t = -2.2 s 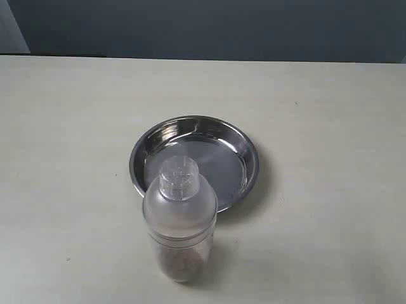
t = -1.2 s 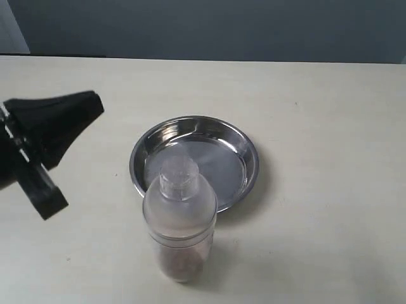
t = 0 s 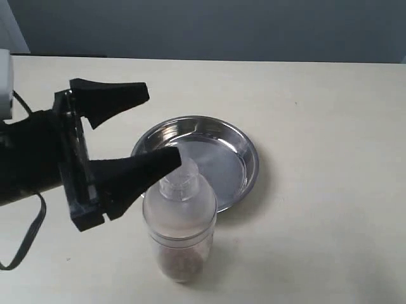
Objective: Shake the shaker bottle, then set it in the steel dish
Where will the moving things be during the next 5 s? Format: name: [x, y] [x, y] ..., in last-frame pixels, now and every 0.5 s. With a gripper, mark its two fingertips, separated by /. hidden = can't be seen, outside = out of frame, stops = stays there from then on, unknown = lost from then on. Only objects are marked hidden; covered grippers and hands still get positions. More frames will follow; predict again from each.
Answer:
clear plastic shaker bottle: [180, 219] [180, 219] [180, 219] [180, 219] [180, 219] [180, 219] [179, 217] [181, 214] [184, 212] [187, 205] [188, 189]
robot's left gripper: [151, 88]/[180, 152] [203, 123]/[222, 197] [209, 154]/[222, 230] [196, 161]/[212, 236] [196, 171]/[212, 237] [194, 182]/[211, 243] [192, 191]/[210, 249] [194, 187]/[212, 244] [198, 188]/[218, 244] [201, 196]/[218, 245] [200, 195]/[219, 242]

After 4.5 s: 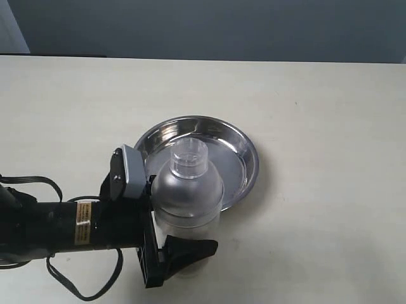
clear plastic shaker bottle: [187, 205] [188, 189] [188, 172] [186, 105] [181, 62] [187, 54] [199, 65] [201, 87] [193, 61] [187, 52] [160, 61]
robot's left gripper: [201, 196]/[218, 245] [200, 195]/[219, 242] [195, 182]/[217, 223] [193, 108]/[224, 146] [191, 66]/[226, 108] [194, 81]/[230, 109] [187, 1]/[233, 27] [198, 72]/[235, 104] [196, 39]/[238, 69] [189, 103]/[226, 129] [193, 34]/[236, 65]

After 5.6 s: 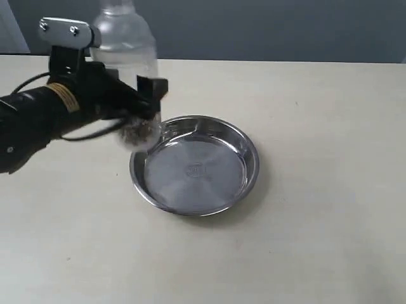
clear plastic shaker bottle: [129, 71] [157, 71] [181, 74] [190, 91] [197, 71] [194, 11] [197, 54] [200, 55] [200, 71] [202, 92] [205, 96]
robot's left gripper: [135, 76]/[180, 88] [173, 109]/[216, 132] [170, 22]/[221, 41] [190, 78]/[234, 98] [188, 82]/[231, 109] [189, 17]/[240, 42] outside/[248, 8] [199, 87]/[241, 110] [199, 97]/[239, 124] [208, 44]/[253, 73] [197, 16]/[247, 38]

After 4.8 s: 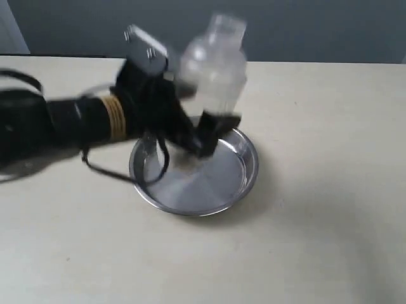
clear plastic shaker bottle: [207, 94] [201, 101] [200, 64] [200, 93] [204, 66] [201, 64] [197, 48] [197, 96] [203, 91] [204, 31] [199, 78]
robot's left gripper: [203, 80]/[242, 113] [203, 36]/[251, 68] [198, 61]/[243, 86] [200, 37]/[247, 66] [199, 42]/[246, 72] [203, 85]/[244, 111] [195, 90]/[235, 112] [199, 73]/[240, 97] [208, 48]/[252, 74] [206, 28]/[254, 51] [200, 73]/[242, 95]

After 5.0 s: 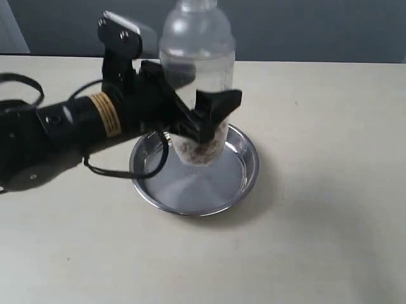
clear plastic shaker bottle: [199, 78] [198, 99] [192, 127] [194, 128] [198, 131] [202, 134] [205, 136] stops
robot's left gripper: [200, 73]/[242, 95] [200, 93]/[238, 115] [190, 116]/[227, 135] [191, 119]/[227, 138] [201, 123]/[236, 147] [194, 118]/[234, 146] [199, 119]/[239, 150] [202, 104]/[243, 136] [199, 84]/[243, 117] [190, 48]/[240, 85] [143, 1]/[145, 3]

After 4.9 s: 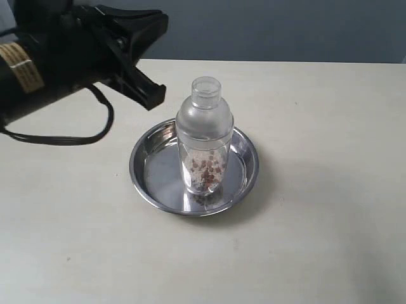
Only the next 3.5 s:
robot's left gripper: [164, 11]/[166, 12] outside outside outside outside stops

